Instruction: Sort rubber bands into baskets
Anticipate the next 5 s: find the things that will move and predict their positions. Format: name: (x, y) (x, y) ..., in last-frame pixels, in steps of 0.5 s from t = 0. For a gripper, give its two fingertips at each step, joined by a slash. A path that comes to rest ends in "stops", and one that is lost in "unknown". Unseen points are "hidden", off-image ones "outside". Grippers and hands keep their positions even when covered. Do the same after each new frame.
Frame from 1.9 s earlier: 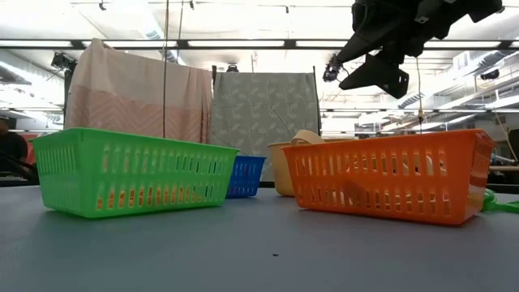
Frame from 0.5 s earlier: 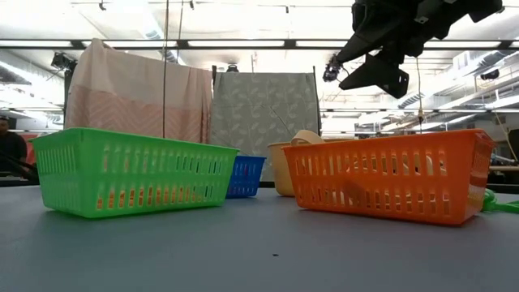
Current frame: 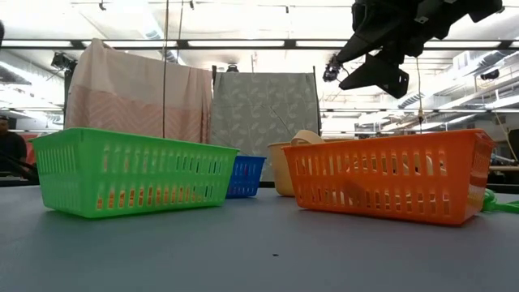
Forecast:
robot's left gripper: outside outside outside outside outside outside outside (113, 56)/(113, 56) (156, 134)/(155, 132) (207, 70)/(207, 53) (192, 10)/outside
robot's right gripper: (339, 62)/(342, 88) (339, 62)/(342, 88) (339, 62)/(343, 88) (339, 62)/(343, 88) (340, 62)/(344, 88) (340, 62)/(344, 89) (340, 62)/(344, 89) (322, 27)/(325, 59) outside/(323, 38) outside (478, 14)/(466, 51)

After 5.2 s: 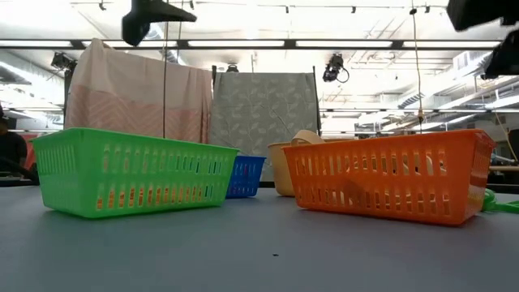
robot's left gripper: (197, 19)/outside (208, 14)/outside (207, 14)/outside (207, 14)/outside (208, 13)/outside (207, 9)/outside (208, 2)/outside (208, 0)/outside (208, 1)/outside outside outside
robot's right gripper: outside outside outside outside (455, 95)/(455, 95) (320, 110)/(320, 110) (322, 142)/(330, 147) (369, 114)/(389, 119) (409, 149)/(431, 146) (408, 191)/(429, 188) (422, 192)/(423, 192)

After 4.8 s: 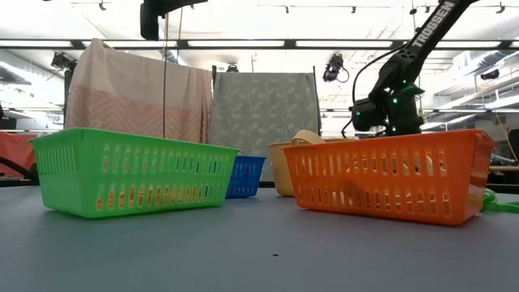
green rubber band: hidden (398, 134) (367, 103) hidden hidden hidden hidden hidden hidden hidden hidden
robot's left gripper: outside outside outside outside outside (214, 1)/outside (213, 21)/outside (237, 39)/(240, 20) (238, 44)/(240, 26) (238, 44)/(240, 26) (238, 39)/(240, 21)
robot's right gripper: (412, 194)/(426, 191) (414, 162)/(415, 162) (354, 99)/(354, 99) (340, 138)/(347, 142) (349, 112)/(369, 124) (421, 151)/(446, 148) (439, 175)/(461, 169) (465, 194)/(491, 188) (456, 195)/(477, 193) (463, 194)/(464, 194) (377, 131)/(377, 131)

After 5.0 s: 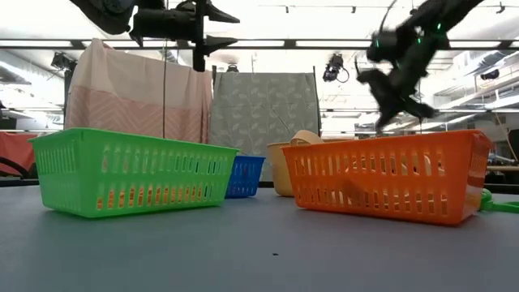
green rubber band: (379, 135) (324, 124) hidden hidden hidden hidden hidden hidden hidden hidden hidden
robot's left gripper: (238, 39)/(240, 21) (238, 39)/(240, 21) (238, 40)/(240, 21) (237, 41)/(239, 24) (237, 41)/(240, 23) (239, 42)/(239, 21) (238, 48)/(239, 28) (236, 59)/(240, 42) stops
robot's right gripper: (377, 131)/(377, 131) (318, 115)/(319, 116) (313, 111)/(322, 123) (352, 133)/(373, 139) (362, 171)/(385, 173) (370, 193)/(392, 193) (390, 186)/(391, 186) (347, 120)/(348, 120) (335, 142)/(339, 143) (327, 119)/(343, 131) (384, 90)/(394, 112)

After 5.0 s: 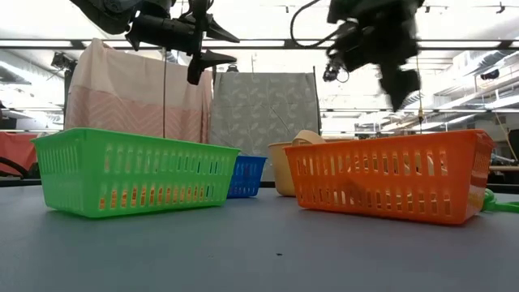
green rubber band: (504, 207) (504, 207) (504, 207) (505, 203) (511, 187) (484, 124) (329, 124) hidden hidden hidden hidden
green rubber band: (487, 199) (487, 199) (487, 199) (489, 199) (496, 200) stops
robot's right gripper: (384, 90)/(394, 112) outside/(512, 160) (517, 197)/(506, 198) outside/(516, 212) outside (478, 125)/(478, 125) (326, 125)/(326, 125) (324, 124)/(333, 132) (429, 96)/(436, 116) (479, 164)/(517, 163) (491, 211)/outside

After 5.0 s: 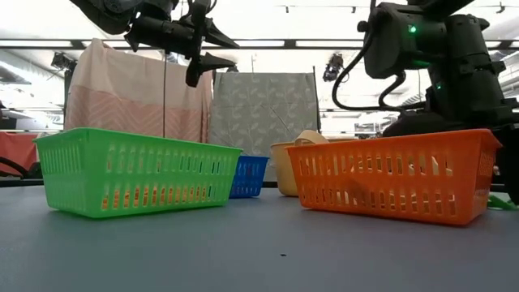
green rubber band: (499, 203) (473, 182) (358, 113) hidden hidden hidden hidden hidden hidden hidden hidden
green rubber band: hidden hidden hidden hidden hidden hidden hidden hidden (414, 122) (331, 127) hidden
robot's left gripper: (235, 63)/(239, 47) (235, 63)/(239, 47) (235, 64)/(239, 47) (235, 64)/(239, 47) (235, 64)/(239, 48) (235, 63)/(239, 47) (235, 64)/(239, 48) (235, 63)/(239, 47) (240, 32)/(240, 13) (243, 26)/(241, 5) (241, 36)/(241, 16)
robot's right gripper: (491, 211)/outside (478, 176)/(479, 176) (351, 103)/(352, 104) (334, 119)/(345, 129) (491, 91)/outside outside outside outside (385, 91)/(385, 91) (334, 142)/(335, 143) (324, 110)/(338, 122)

